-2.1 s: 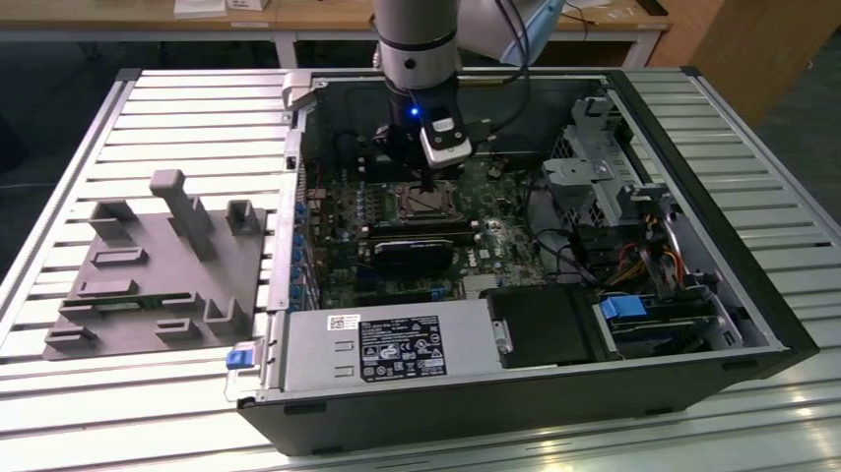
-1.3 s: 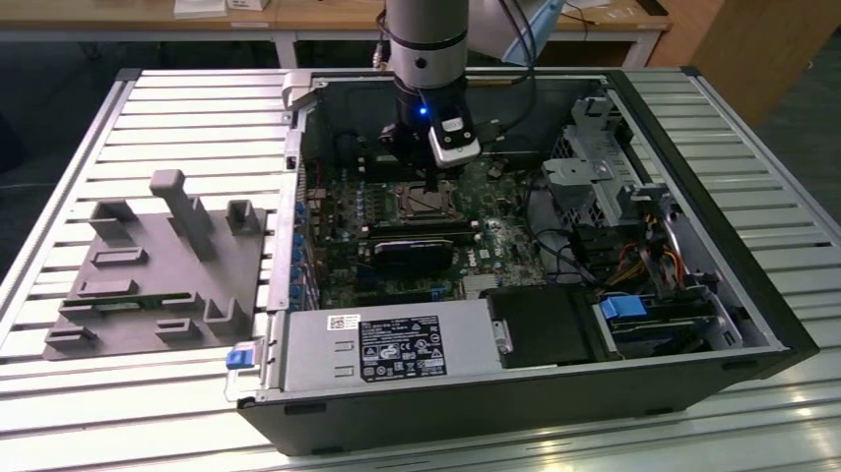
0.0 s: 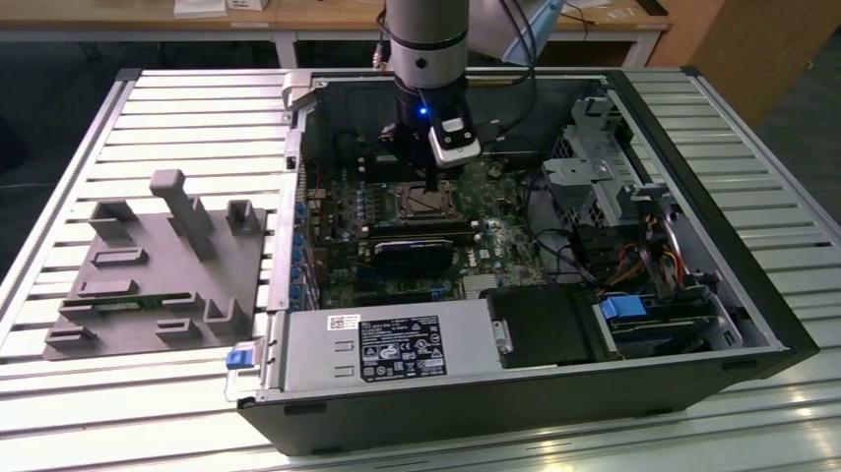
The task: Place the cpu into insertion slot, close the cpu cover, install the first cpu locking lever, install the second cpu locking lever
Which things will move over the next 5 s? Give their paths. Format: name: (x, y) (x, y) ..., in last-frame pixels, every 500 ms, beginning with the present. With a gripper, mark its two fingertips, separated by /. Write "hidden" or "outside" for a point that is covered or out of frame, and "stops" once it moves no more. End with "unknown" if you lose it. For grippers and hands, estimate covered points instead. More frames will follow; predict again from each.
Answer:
gripper: (434, 194)/(434, 194) (434, 192)/(434, 192) (435, 191)/(434, 191) (436, 195)/(435, 195) (437, 201)/(437, 201) (438, 206)/(438, 206) (436, 208)/(436, 208) (434, 209)/(434, 209) (432, 210)/(432, 210) (429, 210)/(429, 210) (425, 210)/(425, 210)

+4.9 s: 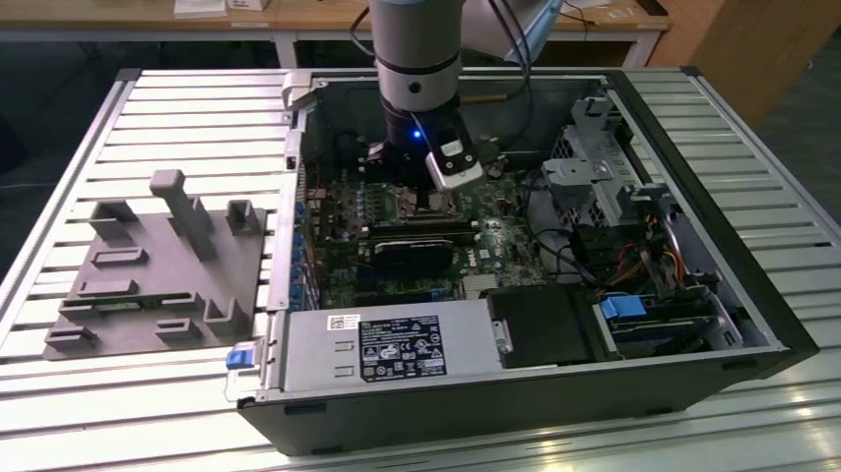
gripper: (426, 209)/(426, 209) (422, 211)/(422, 211) (420, 213)/(419, 213) (417, 215)/(417, 215) (416, 216)/(416, 216) (414, 215)/(414, 215) (414, 215)/(414, 215) (414, 217)/(414, 217) stops

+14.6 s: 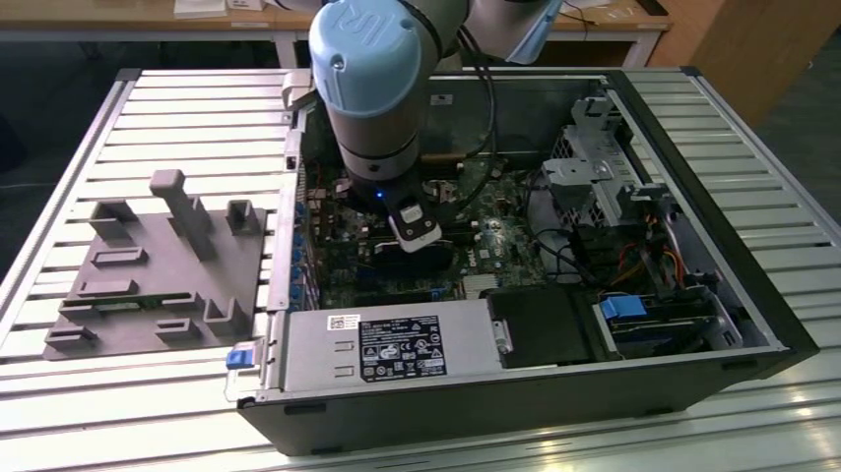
gripper: (395, 229)/(395, 229) (395, 228)/(395, 228) (395, 226)/(395, 226) (395, 223)/(395, 223) (396, 220)/(396, 220) (404, 220)/(404, 220) (413, 219)/(413, 219) (422, 219)/(422, 219) stops

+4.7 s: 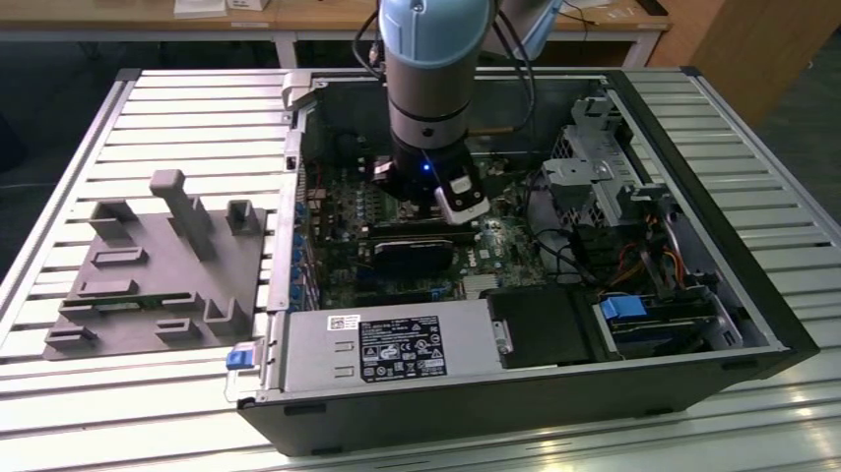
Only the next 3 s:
gripper: (426, 217)/(426, 217) (427, 212)/(427, 212) (428, 207)/(428, 207) (428, 203)/(428, 203) (428, 200)/(428, 200) (428, 196)/(428, 196) (429, 193)/(429, 193)

